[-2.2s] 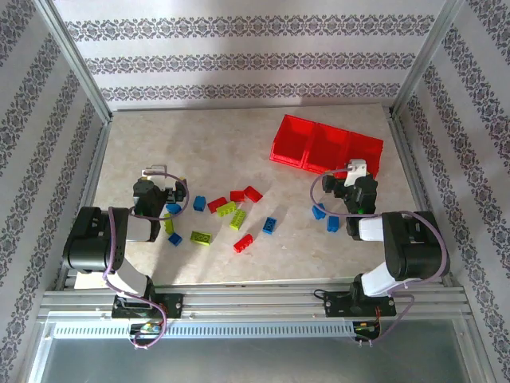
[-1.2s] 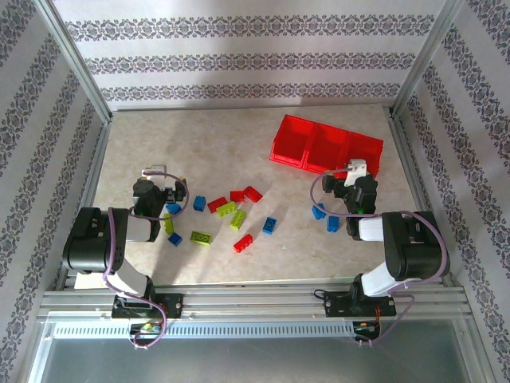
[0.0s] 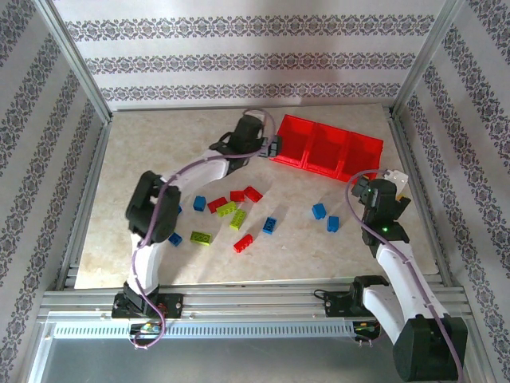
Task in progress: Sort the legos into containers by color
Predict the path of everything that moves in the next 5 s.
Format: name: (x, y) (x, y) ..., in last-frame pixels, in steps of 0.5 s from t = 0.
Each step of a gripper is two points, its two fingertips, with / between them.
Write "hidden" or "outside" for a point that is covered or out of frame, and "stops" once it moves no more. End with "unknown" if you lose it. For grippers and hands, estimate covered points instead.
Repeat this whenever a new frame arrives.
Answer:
red three-compartment tray: (327, 148) (320, 148) (314, 147) (308, 146) (274, 153) (253, 155) (248, 155) stops
robot's left gripper: (250, 138)/(276, 141) (268, 140)/(287, 143) (265, 143)/(272, 144) (254, 147)/(257, 148) (213, 161)/(216, 161) (199, 166)/(201, 166) (194, 163)/(199, 163) (185, 166)/(206, 165) (169, 161)/(197, 157) (145, 185)/(173, 175) (132, 194)/(159, 179)
robot's right gripper: (368, 179)/(396, 194) (368, 183)/(397, 198) (363, 186)/(392, 199) (357, 185)/(387, 198) (339, 191)/(369, 201) (333, 199)/(363, 207) (325, 205)/(353, 214) (329, 217)/(351, 227) (327, 226)/(345, 234) (326, 225)/(336, 228) (314, 200)/(321, 201)

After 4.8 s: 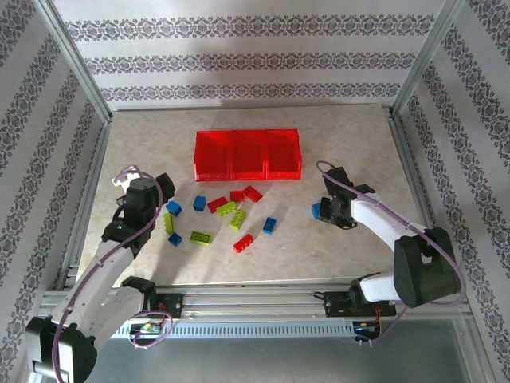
robot's right gripper: (325, 217)/(332, 219) (290, 175)/(297, 175) (278, 157)/(285, 156) (279, 161)/(290, 160) (284, 162)/(297, 161) (314, 200)/(331, 202) (316, 210)/(336, 214) (309, 212)/(326, 215) (307, 209)/(316, 210) (289, 164)/(295, 163) (280, 149)/(286, 148)

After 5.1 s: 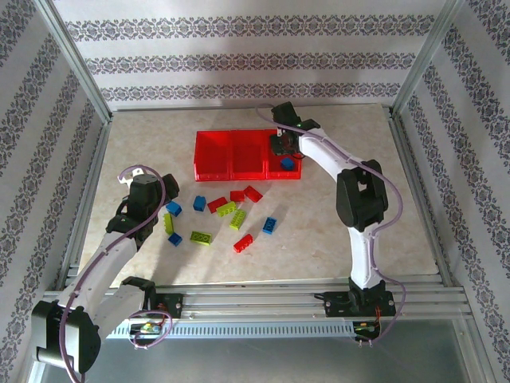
robot's left gripper: (141, 193)/(167, 180) (141, 193)/(167, 179) (141, 193)/(167, 179) (145, 192)/(172, 180) (152, 200)/(179, 189) (156, 204)/(182, 194) (158, 206)/(184, 196) (158, 206)/(184, 196) (156, 208)/(182, 197) (154, 222)/(180, 210) (156, 226)/(179, 215)
robot's right gripper: (278, 148)/(285, 147) (276, 152)/(286, 150) (275, 153)/(288, 151) (275, 154)/(293, 152) (274, 180)/(302, 175) (272, 207)/(300, 203) (261, 224)/(288, 220) (263, 228)/(282, 225) (273, 225)/(279, 225) (283, 189)/(289, 189) (280, 155)/(287, 155)

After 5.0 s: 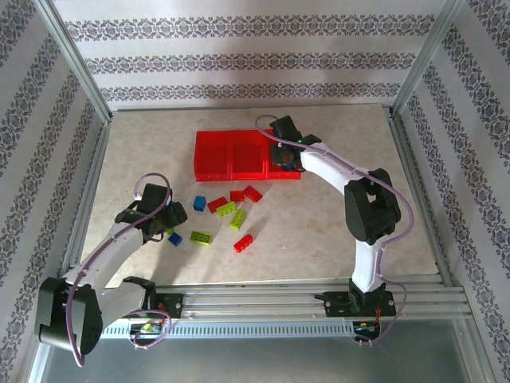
lime green lego brick: (168, 223) hidden hidden hidden hidden hidden hidden hidden hidden (216, 164) hidden
robot's left gripper: (156, 226)/(179, 215) (161, 228)/(180, 219) (162, 229)/(179, 221) (163, 230)/(179, 223) (165, 227)/(175, 223) (166, 221)/(171, 218) (178, 202)/(184, 200) (198, 175)/(203, 174) (211, 156)/(217, 155) (211, 162)/(219, 161) (206, 165)/(220, 163)
robot's right gripper: (280, 155)/(287, 155) (279, 155)/(290, 154) (278, 155)/(293, 154) (282, 160)/(303, 160) (289, 173)/(317, 174) (292, 181)/(320, 183) (290, 183)/(318, 185) (288, 184)/(316, 186) (287, 185)/(315, 188) (282, 193)/(309, 194) (271, 200)/(294, 199)

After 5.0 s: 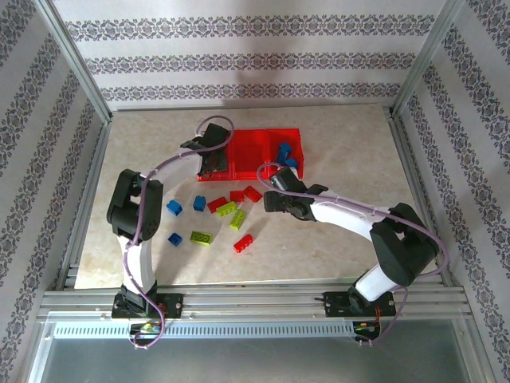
robot's left gripper: (206, 165)/(220, 163) (191, 165)/(215, 159) (169, 182)/(197, 173) (160, 187)/(188, 176) stops
robot's right gripper: (271, 201)/(294, 199) (261, 201)/(281, 197) (254, 199)/(270, 194) (250, 197)/(263, 192) (251, 200)/(261, 196) (256, 200)/(262, 198) (245, 173)/(251, 170) (247, 160)/(253, 158) (246, 162)/(254, 159) (243, 164)/(256, 160) (237, 174)/(256, 168)

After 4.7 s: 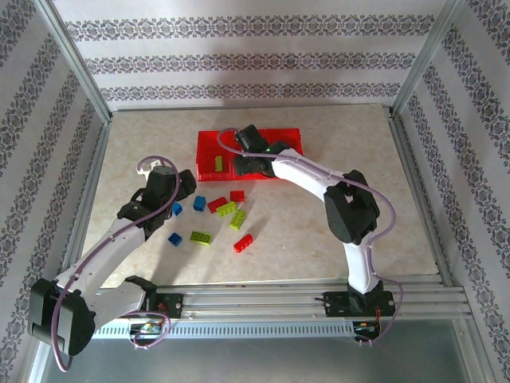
red lego brick: (237, 196) (237, 196) (237, 196) (237, 196) hidden hidden hidden hidden hidden hidden (246, 163)
robot's left gripper: (159, 188)/(186, 176) (158, 191)/(185, 179) (159, 191)/(186, 180) (158, 192)/(185, 181) (158, 192)/(185, 180) (158, 192)/(185, 180) (159, 192)/(186, 181) (159, 192)/(186, 181) (158, 193)/(184, 182) (160, 199)/(187, 188) (177, 224)/(204, 214)
robot's right gripper: (240, 166)/(255, 161) (238, 182)/(259, 178) (230, 194)/(252, 190) (232, 197)/(250, 194) (238, 197)/(252, 195) (243, 192)/(254, 189) (248, 162)/(259, 159) (246, 162)/(258, 157) (244, 160)/(260, 153) (245, 159)/(266, 152) (259, 177)/(286, 171)

